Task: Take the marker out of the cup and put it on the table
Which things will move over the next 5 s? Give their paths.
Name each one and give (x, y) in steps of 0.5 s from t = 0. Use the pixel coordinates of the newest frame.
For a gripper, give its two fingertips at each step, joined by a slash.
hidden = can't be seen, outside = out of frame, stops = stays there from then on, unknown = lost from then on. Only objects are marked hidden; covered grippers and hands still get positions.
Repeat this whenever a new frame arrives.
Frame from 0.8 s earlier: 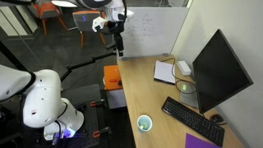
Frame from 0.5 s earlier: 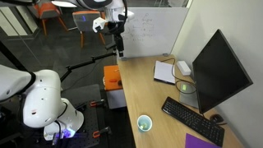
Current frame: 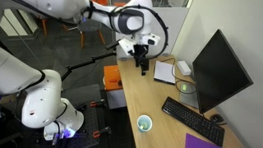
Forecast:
gripper: (144, 74)/(138, 67) (154, 97)/(146, 88) (156, 107)/(147, 98) (156, 107)/(147, 98) (156, 113)/(148, 104) (153, 115)/(149, 112) (151, 117)/(148, 114) (148, 120)/(145, 117) (146, 124)/(143, 121) (147, 127)/(143, 122) (146, 128)/(143, 124)

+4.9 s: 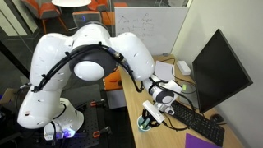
yellow marker: (143, 127) (143, 127) (143, 127) (143, 127) (144, 126) (144, 124) (145, 120) (146, 112) (144, 109) (141, 106) (139, 104)
gripper: (146, 128)/(143, 124) (145, 129)/(142, 125) (144, 128)/(141, 125) (144, 128)/(142, 125) (146, 126)/(144, 124) (146, 124)/(144, 122) (148, 119)/(146, 117) (149, 111)/(147, 109) (147, 97)/(145, 96) (146, 95)/(144, 94) (145, 96)/(143, 95)

